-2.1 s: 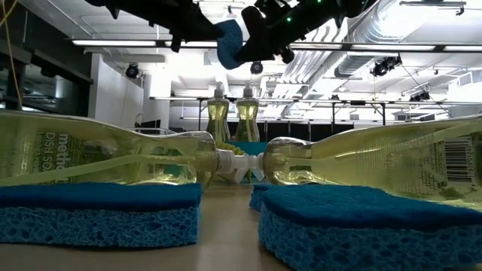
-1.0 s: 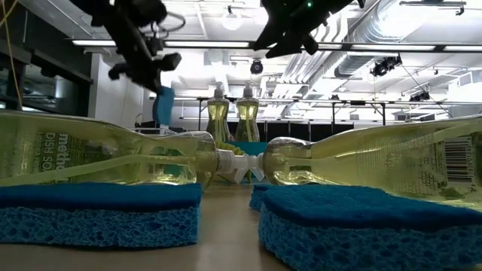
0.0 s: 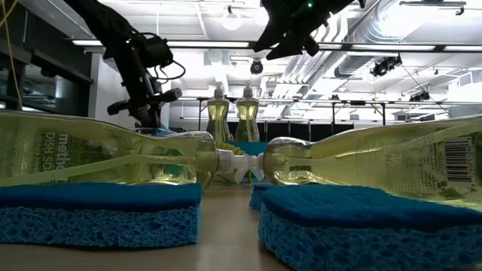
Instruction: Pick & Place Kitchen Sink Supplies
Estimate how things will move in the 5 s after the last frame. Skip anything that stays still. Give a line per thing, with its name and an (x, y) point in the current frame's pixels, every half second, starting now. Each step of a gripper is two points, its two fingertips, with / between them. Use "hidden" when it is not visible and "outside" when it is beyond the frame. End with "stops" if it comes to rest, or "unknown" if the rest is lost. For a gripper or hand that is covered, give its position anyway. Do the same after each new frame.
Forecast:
robot's left gripper: (155, 126)/(159, 125) (154, 125)/(167, 121) (162, 104)/(174, 98) (170, 60)/(177, 50) (173, 44)/(177, 31) (167, 18)/(168, 2) outside outside outside outside outside
robot's right gripper: (253, 52)/(265, 59) (255, 55)/(266, 62) (256, 58)/(268, 65) (264, 66)/(274, 79) (269, 60)/(282, 79) (266, 54)/(279, 74) (264, 56)/(281, 81) (258, 66)/(281, 92) (268, 87)/(290, 98) (264, 95)/(287, 107) (260, 119)/(292, 135)

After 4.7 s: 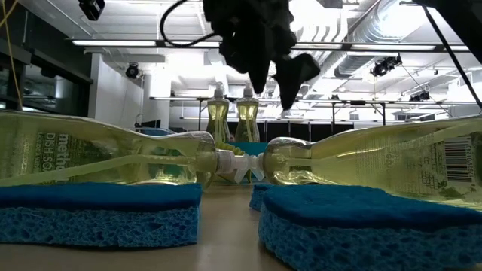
robot's right gripper: (261, 96)/(287, 111) (264, 136)/(297, 149) (274, 163)/(307, 171) (265, 169)/(299, 175) (274, 187)/(308, 186) (276, 187)/(304, 185) (280, 175)/(316, 179) (282, 171)/(317, 177) (283, 164)/(323, 174) (281, 171)/(322, 177) (287, 183)/(324, 184)

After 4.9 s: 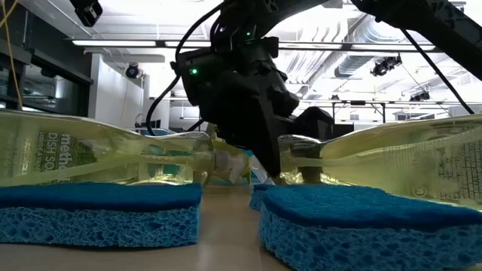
yellow dish soap bottle: (387, 160) (388, 161) (388, 161) (371, 151) (334, 136) (292, 117) (255, 87) (232, 73) (224, 90) (218, 113) (220, 123)
blue sponge: (295, 199) (295, 199) (295, 199) (295, 199) (288, 200) (283, 201) stops
robot's right gripper: (285, 178)/(324, 180) (295, 186)/(326, 185) (300, 186)/(330, 184) (276, 156)/(307, 160) (248, 113)/(280, 122) (240, 77)/(270, 89) (233, 46)/(259, 60) (220, 37)/(239, 51) (214, 50)/(224, 60) (208, 80)/(216, 87) (207, 88)/(222, 93)

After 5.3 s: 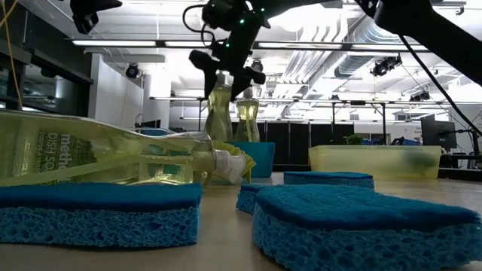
robot's left gripper: outside outside outside outside outside outside (108, 11)/outside (108, 16)/outside (113, 24)/(111, 5) (113, 31)/(114, 13) (113, 31)/(114, 14)
robot's right gripper: (207, 96)/(226, 100) (206, 104)/(226, 108) (202, 103)/(230, 110) (201, 102)/(228, 109) (207, 82)/(234, 91) (209, 68)/(236, 79) (225, 53)/(256, 61) (252, 71)/(285, 68) (280, 105)/(309, 105) (325, 102)/(354, 123) (326, 142)/(366, 164)

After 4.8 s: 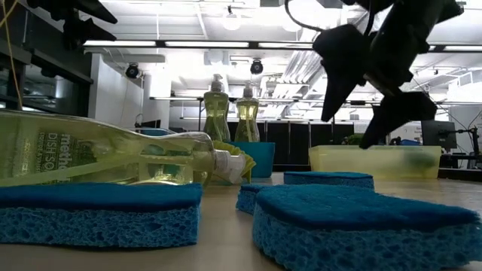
blue sponge: (328, 181) (328, 181) (330, 181) (329, 178) (304, 169) (265, 116) (225, 51) (206, 26) (205, 29) (206, 35) (206, 37)
robot's left gripper: (113, 31)/(114, 14) (112, 32)/(113, 15) (109, 35)/(109, 18) (108, 36)/(109, 19) (108, 35)/(108, 18) (107, 27)/(105, 7) (121, 1)/outside (147, 9)/outside (185, 20)/outside (195, 27)/(193, 10) (194, 18)/(193, 17)
robot's right gripper: (324, 124)/(360, 150) (334, 173)/(378, 190) (347, 188)/(381, 198) (360, 193)/(372, 196) (345, 184)/(346, 184) (284, 103)/(284, 103) (235, 35)/(235, 35) (228, 32)/(228, 32) (226, 36)/(226, 36) (231, 44)/(231, 44) (229, 43)/(229, 43)

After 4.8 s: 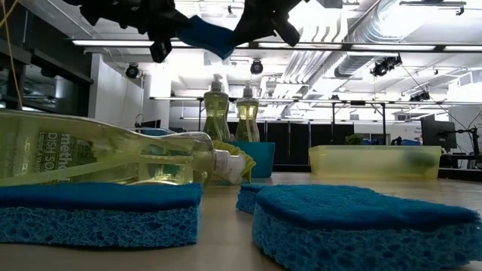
blue sponge: (206, 37) (205, 37) (199, 48) (172, 61) (154, 84) (146, 114) (148, 124) (148, 129) (148, 135) stops
robot's left gripper: (194, 20)/(193, 14) (194, 18)/(193, 17) (191, 26)/(191, 26) (163, 40)/(163, 40) (148, 63)/(148, 63) (143, 92)/(143, 92) (148, 106)/(148, 106) (148, 107)/(149, 107) (149, 119)/(149, 119) (150, 122)/(150, 122) (145, 130)/(145, 130)
robot's right gripper: (230, 43)/(230, 43) (227, 41)/(230, 43) (233, 14)/(246, 34) (255, 22)/(268, 40) (257, 24)/(270, 42) (262, 28)/(275, 45) stops

